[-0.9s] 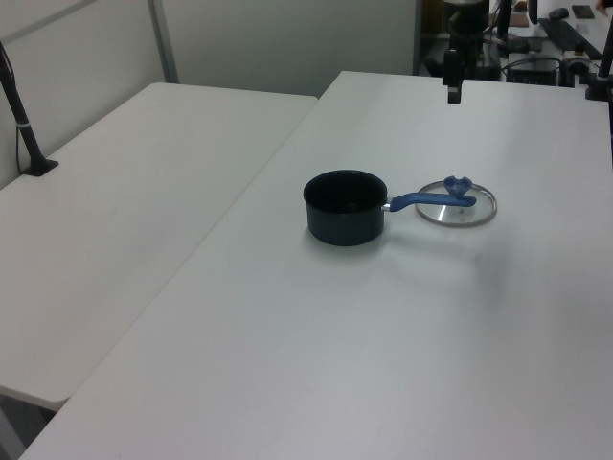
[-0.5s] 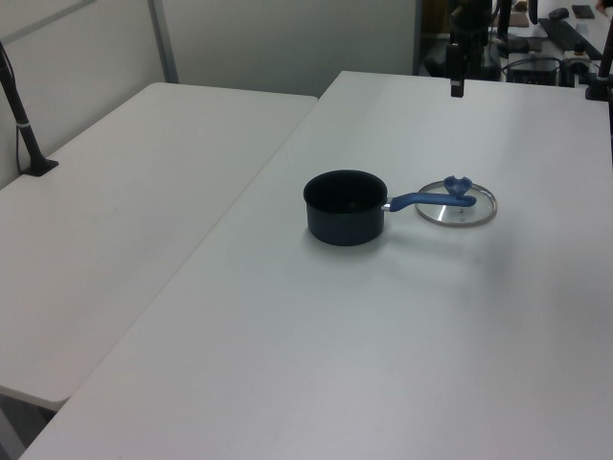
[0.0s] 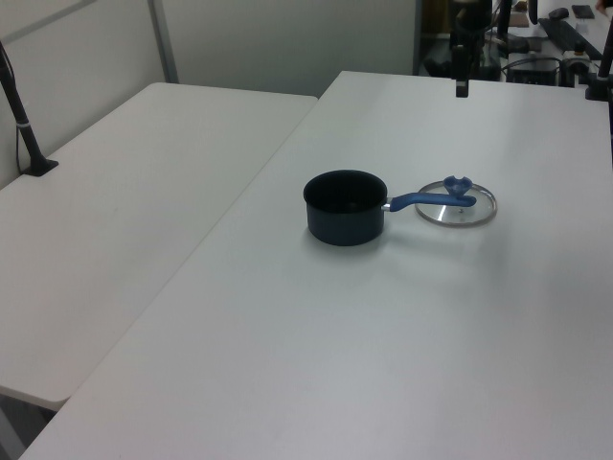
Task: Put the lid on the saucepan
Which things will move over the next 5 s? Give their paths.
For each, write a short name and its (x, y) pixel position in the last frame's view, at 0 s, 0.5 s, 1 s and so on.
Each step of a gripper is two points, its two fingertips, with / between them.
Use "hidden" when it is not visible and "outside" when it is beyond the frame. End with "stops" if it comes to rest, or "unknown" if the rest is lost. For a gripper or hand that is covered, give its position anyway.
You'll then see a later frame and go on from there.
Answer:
glass lid with blue knob: (456, 202) (456, 202) (456, 202) (456, 202) (456, 203) (454, 195) (414, 150) (357, 160) (344, 174) (343, 183) (338, 186)
gripper: (474, 75)/(463, 96) (479, 117)/(481, 137) (466, 165)/(467, 186) (458, 178)/(456, 197) (456, 181)/(453, 199) (457, 182)/(455, 195) (424, 125)/(419, 137) (358, 137)/(350, 150) (351, 154)/(342, 167) (352, 164)/(344, 178) (356, 161)/(343, 182)

